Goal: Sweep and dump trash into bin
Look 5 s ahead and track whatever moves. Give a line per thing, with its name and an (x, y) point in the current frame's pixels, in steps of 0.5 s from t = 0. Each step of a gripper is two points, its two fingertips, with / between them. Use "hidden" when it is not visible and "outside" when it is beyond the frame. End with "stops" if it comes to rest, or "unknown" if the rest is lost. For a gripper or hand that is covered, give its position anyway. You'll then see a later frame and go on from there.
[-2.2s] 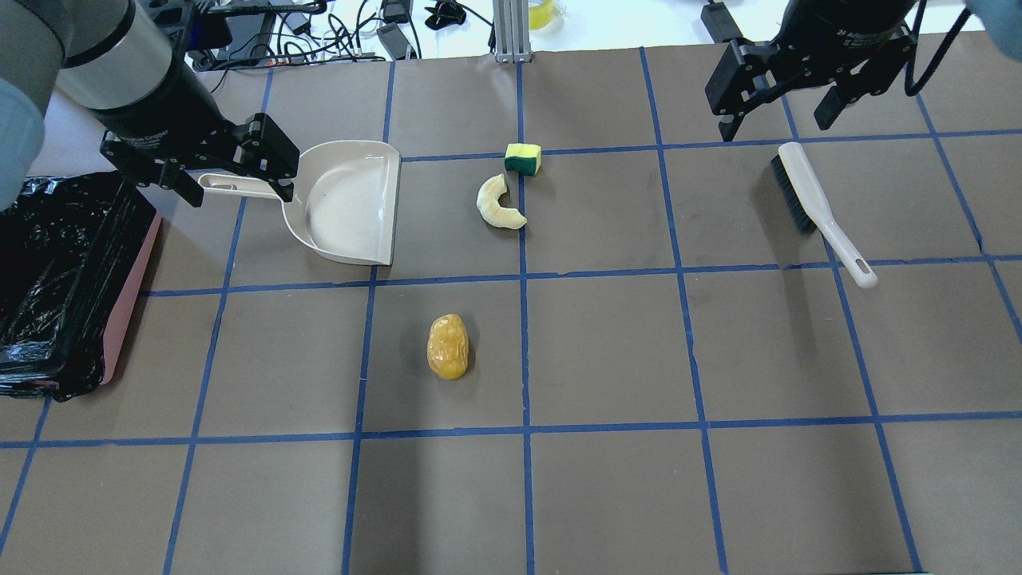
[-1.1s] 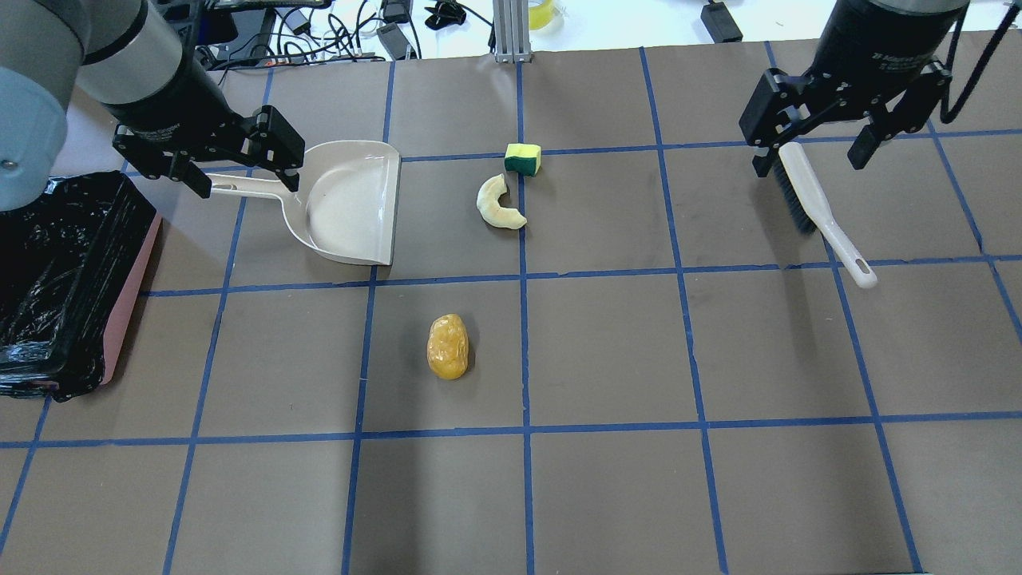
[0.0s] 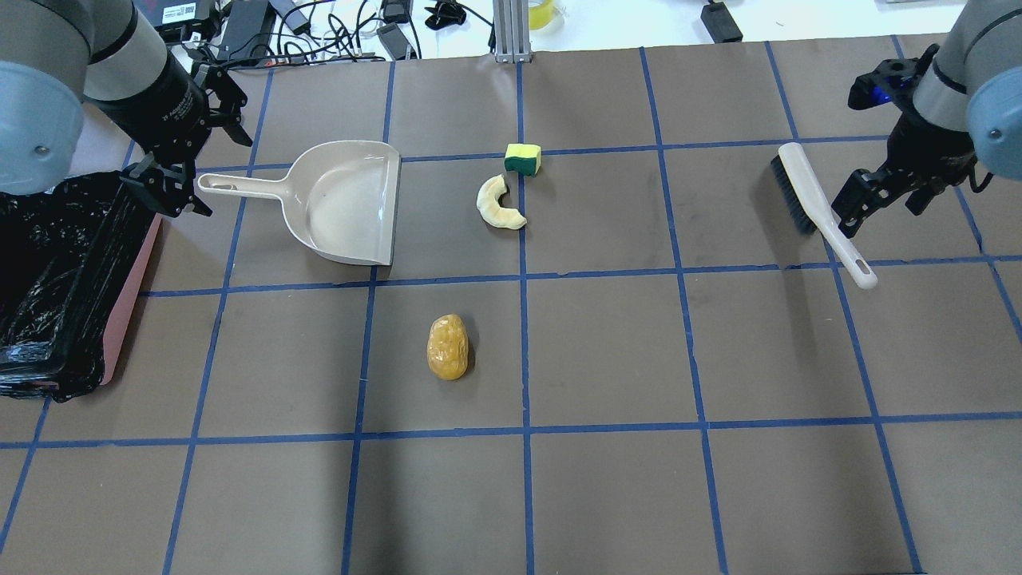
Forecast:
beige dustpan: (335, 198) (335, 198) (335, 198) (335, 198) (335, 198) (335, 198) (335, 198) (341, 194) (352, 189) (368, 193) (384, 202)
white hand brush with black bristles: (816, 208) (816, 208) (816, 208) (816, 208) (811, 208) (800, 185) (758, 154) (674, 147) (606, 153) (571, 166) (566, 175)
robot's left gripper: (208, 211)/(244, 148) (207, 180)/(228, 121) (210, 163)/(225, 111) (235, 185)/(243, 137) (243, 203)/(251, 158) (243, 215)/(252, 172) (242, 220)/(249, 183) (253, 205)/(257, 189) (250, 183)/(255, 167) (281, 180)/(286, 163) (298, 196)/(302, 180)
robot's right gripper: (846, 233)/(909, 213) (829, 265)/(884, 243) (829, 270)/(884, 252) (831, 278)/(871, 265) (838, 278)/(862, 271) (846, 270)/(863, 265) (797, 218)/(815, 211) (687, 209)/(705, 202) (613, 216)/(631, 211) (580, 229)/(597, 224) (578, 235)/(596, 231)

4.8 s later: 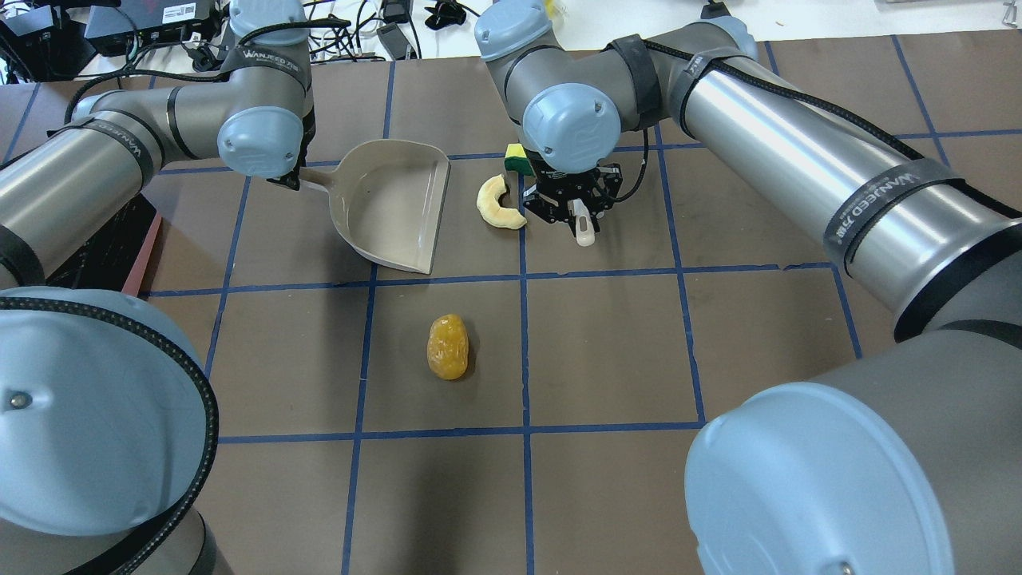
beige dustpan: (382, 201) (387, 203) (389, 199) (390, 196) (390, 196) (390, 196) (390, 196) (393, 192) (391, 197) (341, 249) (334, 323)
white hand brush with black bristles: (569, 171) (564, 179) (557, 189) (531, 198) (485, 200) (440, 198) (424, 184) (508, 153) (574, 209) (555, 297) (489, 336)
yellow and green sponge: (522, 158) (522, 158) (522, 158) hidden hidden hidden (377, 195) (375, 192) (375, 196) (324, 244) (318, 315)
pale curved peel piece: (498, 203) (498, 203) (498, 203) (498, 203) hidden hidden hidden (409, 196) (407, 201) (359, 252) (352, 323)
robot's left gripper: (293, 189)/(298, 173) (300, 199)/(304, 183) (302, 198)/(306, 182) (302, 196)/(306, 181) (302, 194)/(306, 179) (302, 193)/(305, 178) (302, 193)/(305, 178) (305, 191)/(308, 175) (300, 196)/(305, 179) (245, 245)/(252, 227) (233, 317)/(241, 298)
robot's right gripper: (579, 233)/(597, 229) (571, 240)/(588, 238) (566, 254)/(583, 252) (539, 263)/(556, 261) (490, 267)/(507, 265) (429, 261)/(446, 261) (411, 247)/(429, 248) (513, 220)/(531, 216) (586, 282)/(607, 277) (562, 358)/(583, 356) (488, 396)/(508, 397)

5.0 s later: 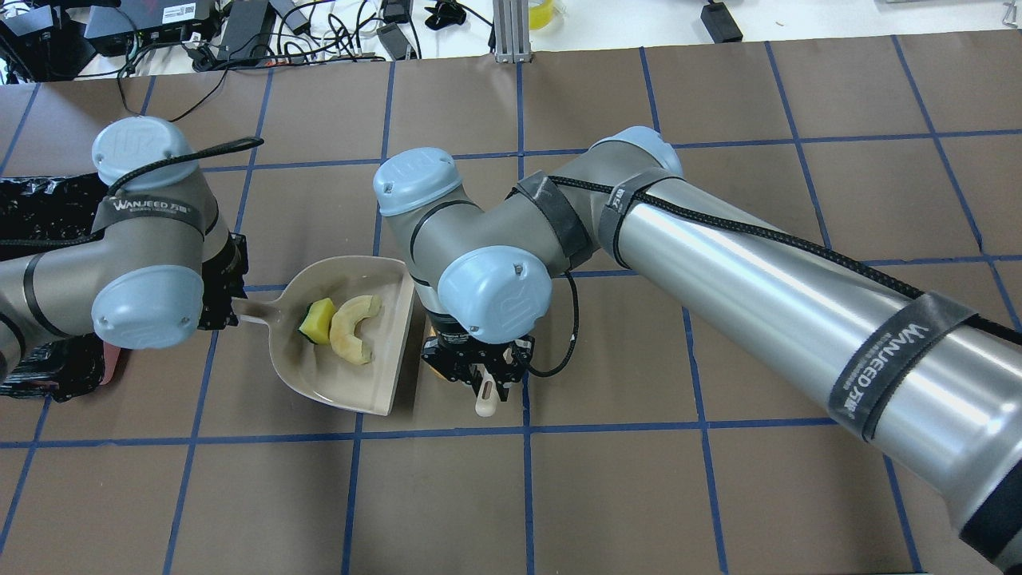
beige dustpan: (334, 329) (346, 343) (359, 340) (360, 339) (362, 337) (364, 330) (372, 306) (325, 270) (235, 225) (145, 180) (87, 183)
white hand brush with black bristles: (484, 339) (460, 348) (426, 351) (400, 340) (381, 321) (403, 286) (500, 226) (598, 191) (697, 176) (796, 160) (818, 167)
yellow and green sponge: (318, 321) (325, 335) (335, 331) (334, 329) (332, 327) (333, 320) (343, 296) (296, 264) (203, 224) (110, 184) hidden
pale curved peel piece: (351, 329) (359, 342) (367, 339) (364, 339) (362, 340) (364, 334) (376, 310) (332, 274) (243, 231) (154, 188) (93, 188)
orange-yellow potato: (449, 347) hidden hidden hidden (401, 348) (402, 343) (408, 319) (356, 284) (260, 242) (164, 199) (98, 203)
robot's left gripper: (233, 322)/(241, 302) (239, 344)/(244, 324) (253, 340)/(258, 320) (256, 340)/(261, 320) (257, 338)/(262, 318) (258, 337)/(262, 317) (268, 322)/(273, 302) (253, 269)/(257, 249) (167, 213)/(168, 193) (43, 214)/(44, 194) outside
robot's right gripper: (486, 397)/(505, 397) (461, 403)/(480, 405) (425, 410)/(443, 412) (385, 386)/(403, 389) (368, 372)/(386, 375) (406, 342)/(424, 344) (504, 292)/(522, 290) (628, 223)/(647, 219) (754, 183)/(774, 179) (825, 214)/(844, 213) (830, 253)/(849, 252)

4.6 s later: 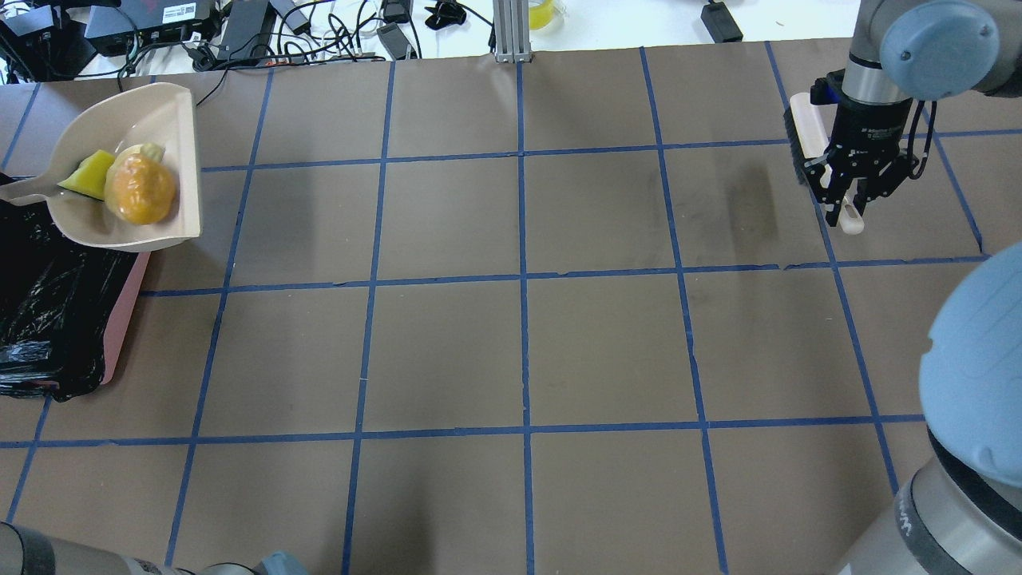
beige dustpan: (123, 169) (75, 187) (28, 205) (2, 207) (0, 193) (6, 166) (3, 148) (10, 127) (60, 98) (177, 98) (264, 128)
white hand brush with black bristles: (819, 157) (818, 170) (817, 183) (816, 191) (816, 192) (814, 192) (814, 191) stops
yellow and green sponge: (88, 174) hidden hidden hidden hidden (6, 228) hidden hidden hidden hidden hidden
pale curved peel piece: (133, 177) (80, 191) (27, 205) (0, 209) (1, 206) (12, 261) hidden hidden hidden hidden hidden
orange-yellow potato: (141, 188) (85, 207) (29, 226) (0, 236) hidden hidden hidden (53, 319) stops
robot's left gripper: (15, 216)/(16, 195) outside outside outside outside outside outside outside outside (68, 48)/(80, 27) (168, 121)/(175, 100)
robot's right gripper: (831, 226)/(851, 224) (830, 256)/(849, 254) (829, 258)/(848, 256) (828, 259)/(847, 257) (829, 259)/(848, 258) (828, 259)/(847, 258) (827, 260)/(846, 259) (826, 259)/(844, 257) (824, 255)/(845, 253) (813, 240)/(863, 233) (816, 219)/(879, 210)

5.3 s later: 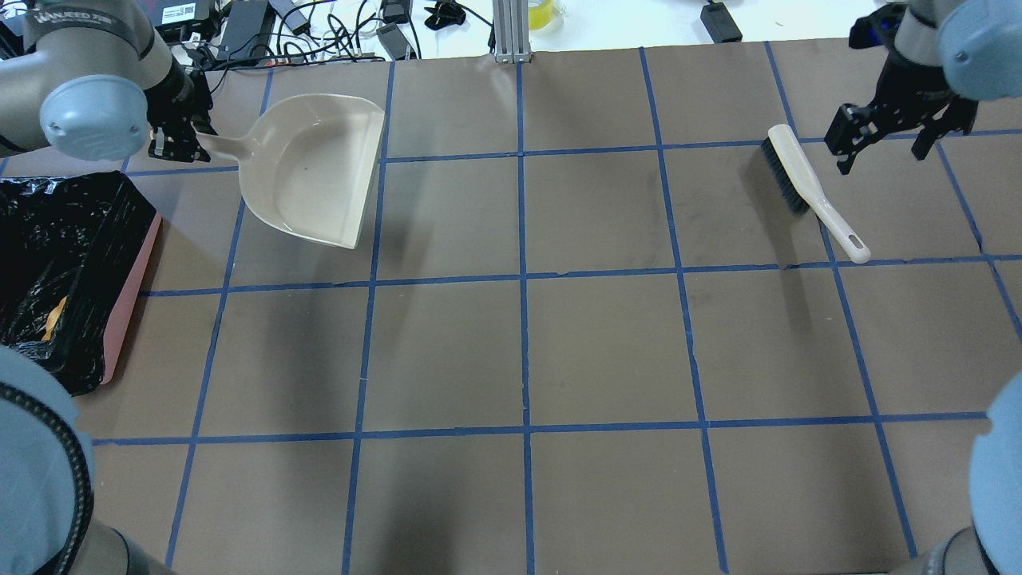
beige dustpan: (307, 165) (330, 178) (352, 182) (357, 182) (359, 187) (359, 188) (358, 189) stops
robot's left gripper: (205, 160)/(211, 142) (240, 185)/(244, 169) (267, 191)/(270, 175) (271, 189)/(273, 173) (274, 197)/(277, 181) (276, 203)/(279, 187) (273, 200)/(276, 184) (272, 198)/(275, 182) (272, 205)/(276, 187) (284, 195)/(293, 164) (246, 137)/(282, 104)
robot's right gripper: (843, 172)/(913, 160) (898, 86)/(991, 67) (836, 82)/(933, 63) (736, 78)/(832, 68) (709, 85)/(800, 78) (707, 93)/(797, 87) (703, 99)/(794, 95) stops

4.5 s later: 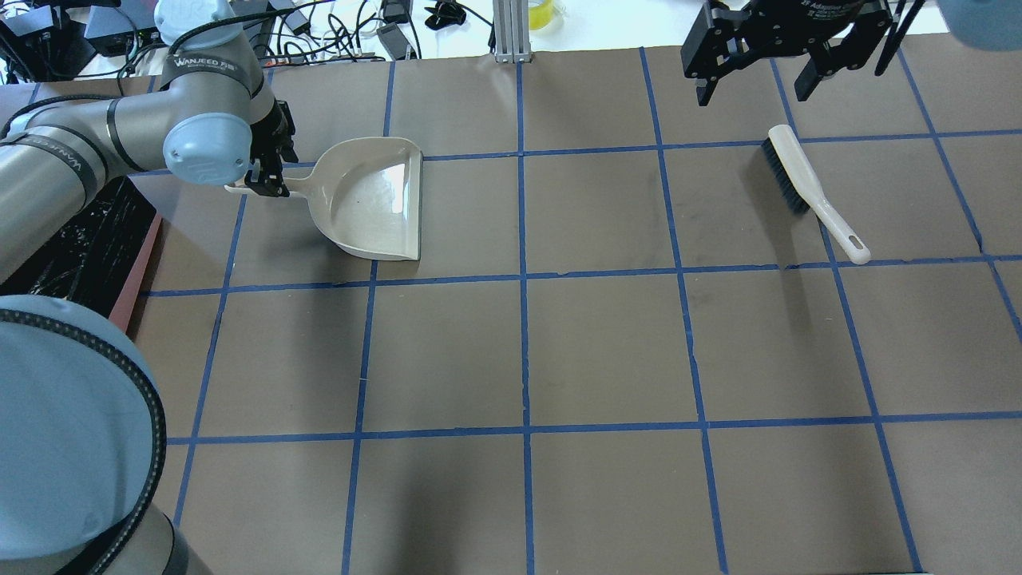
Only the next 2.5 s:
robot's left gripper: (283, 197)/(291, 166) (250, 140)/(284, 106) (226, 142)/(284, 101) (273, 175)/(338, 140) (251, 172)/(331, 156) (170, 187)/(260, 187)

